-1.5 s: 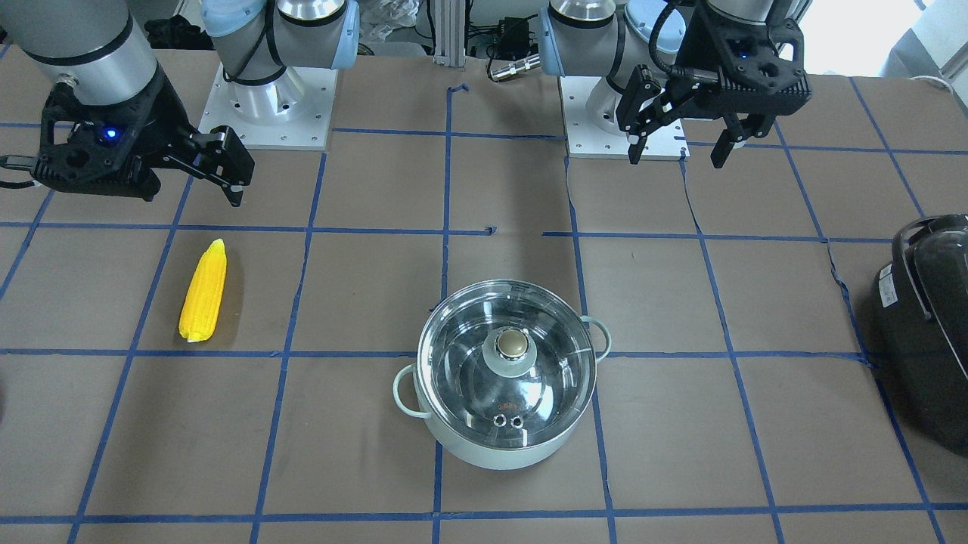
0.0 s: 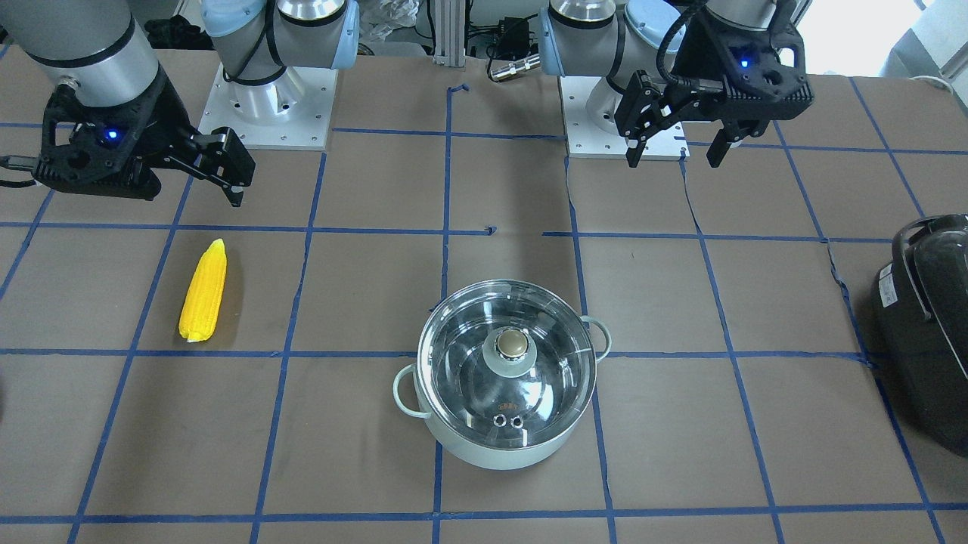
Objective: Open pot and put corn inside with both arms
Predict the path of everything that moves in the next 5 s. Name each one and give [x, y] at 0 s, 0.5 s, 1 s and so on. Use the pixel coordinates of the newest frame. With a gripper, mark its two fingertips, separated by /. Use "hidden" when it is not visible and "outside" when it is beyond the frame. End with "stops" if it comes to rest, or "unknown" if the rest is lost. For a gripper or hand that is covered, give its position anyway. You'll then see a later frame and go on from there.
robot's left gripper: [707, 164]/[633, 164] [708, 170]/[634, 170] [716, 177]/[640, 178] [716, 184]/[640, 186] [712, 192]/[636, 194] [709, 196]/[634, 198] [711, 196]/[634, 198] [705, 224]/[629, 226] [603, 308]/[530, 311] [563, 333]/[494, 336] [549, 353]/[481, 356]
robot's right gripper: [238, 201]/[158, 194] [239, 201]/[159, 195] [238, 202]/[158, 197] [238, 202]/[158, 196] [237, 202]/[158, 196] [237, 202]/[157, 196] [236, 202]/[156, 196] [223, 209]/[145, 202] [187, 241]/[117, 231] [203, 276]/[143, 271] [219, 284]/[161, 283]

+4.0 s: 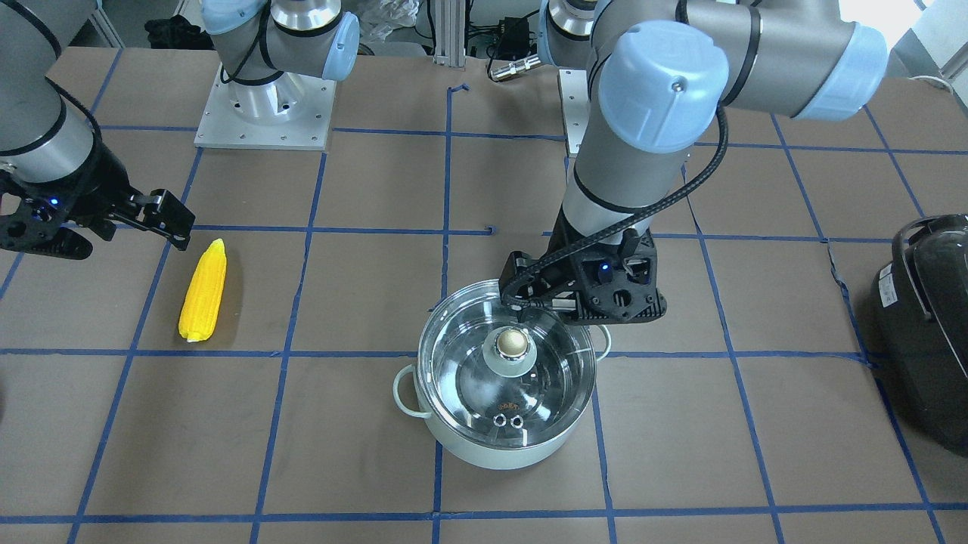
yellow corn cob: [203, 292] [203, 292] [203, 292] [203, 292] [203, 292] [203, 292] [227, 297] [284, 310] [340, 323] [399, 336] [458, 349]
glass pot lid: [507, 361] [507, 361] [507, 361] [507, 361] [526, 356] [575, 344] [629, 342] [687, 353] [745, 363] [761, 367] [755, 367]
robot's left gripper: [598, 310]/[525, 313] [562, 335]/[493, 338] [548, 354]/[481, 356] [541, 356]/[481, 357] [527, 352]/[492, 352] [555, 333]/[516, 334] [706, 329]/[668, 331] [786, 350]/[754, 351] [785, 359]/[756, 359] [780, 362]/[753, 363] [772, 362]/[746, 364]
robot's right gripper: [186, 244]/[117, 235] [205, 278]/[146, 273] [219, 285]/[161, 284] [224, 296]/[167, 296] [226, 306]/[171, 307] [227, 306]/[175, 307] [216, 312]/[189, 312] [203, 326]/[179, 325] [315, 344]/[289, 340] [444, 362]/[416, 358] [513, 372]/[487, 369]

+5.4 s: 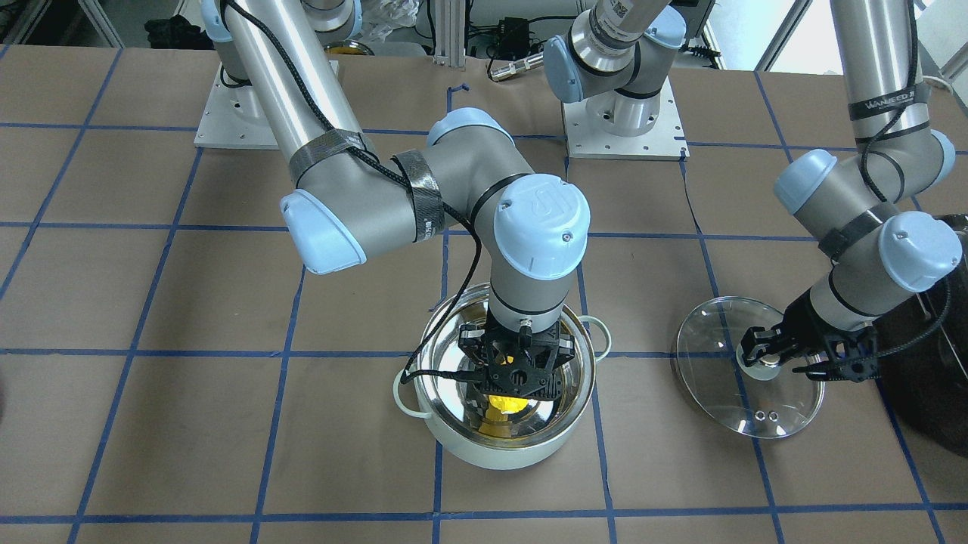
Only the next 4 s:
yellow corn cob: [508, 360] [505, 371] [502, 379] stops
robot's left gripper: [771, 362]/[744, 363] [768, 362]/[742, 363] [767, 361]/[740, 362] [765, 362]/[739, 363] [764, 361]/[738, 362] [772, 359]/[730, 360] [767, 344]/[712, 345] [736, 266]/[671, 271] [664, 214]/[591, 213]
robot's right gripper: [521, 371]/[497, 369] [518, 376]/[494, 373] [540, 373]/[477, 366] [515, 350]/[446, 342] [376, 322]/[302, 307] [283, 249]/[208, 236] [245, 217]/[168, 210] [236, 200]/[157, 195] [237, 196]/[157, 191]

